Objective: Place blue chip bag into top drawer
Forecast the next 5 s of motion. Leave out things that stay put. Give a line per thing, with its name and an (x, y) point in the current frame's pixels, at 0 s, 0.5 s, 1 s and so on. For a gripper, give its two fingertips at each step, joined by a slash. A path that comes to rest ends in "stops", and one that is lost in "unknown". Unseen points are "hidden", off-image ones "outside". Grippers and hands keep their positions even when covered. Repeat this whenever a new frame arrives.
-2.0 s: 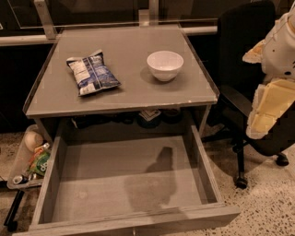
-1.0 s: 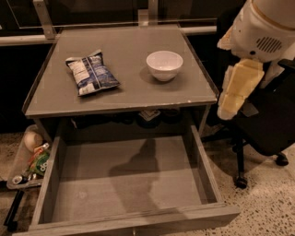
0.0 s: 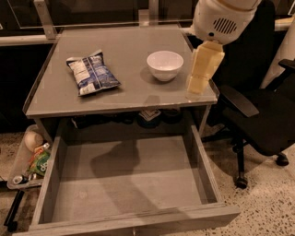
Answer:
robot gripper with yellow fingers: (193, 97)/(196, 73) (161, 76)/(165, 55) (151, 63)/(155, 44) (142, 57)/(146, 38) (121, 54)/(125, 36) (113, 55)/(117, 37) (105, 60)/(109, 42) (104, 65)/(108, 46) (104, 66)/(108, 48) (96, 71)/(101, 53) (85, 76)/(90, 57)

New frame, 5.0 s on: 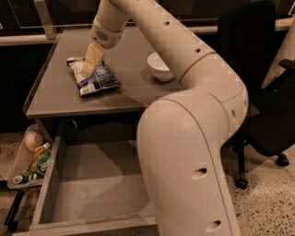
blue chip bag: (93, 74) (93, 74) (93, 75) (92, 75) (91, 73) (90, 67) (92, 66) (94, 68) (97, 70) (103, 85) (106, 97)
robot gripper with yellow fingers: (85, 76)/(90, 57) (84, 81)/(89, 62) (82, 85)/(88, 65) (84, 84)/(88, 71) (85, 83)/(88, 75) (87, 76)/(89, 70) (91, 77)/(93, 71) (92, 78)/(94, 72) (93, 82)/(95, 75) (95, 96)/(98, 89) (97, 109)/(99, 101)

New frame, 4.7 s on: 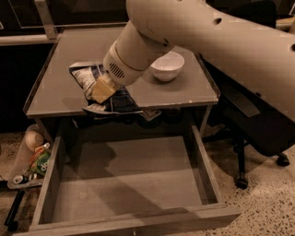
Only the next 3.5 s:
blue chip bag: (105, 90) (106, 101) (109, 129) (111, 156) (111, 169) (111, 175) (109, 178) (108, 178)
robot gripper with yellow fingers: (96, 101)/(99, 94) (97, 112)/(100, 105) (100, 140)/(101, 132) (101, 165)/(102, 158) (101, 177)/(103, 170) (101, 183)/(103, 176) (100, 186)/(101, 175) (98, 187)/(100, 172)

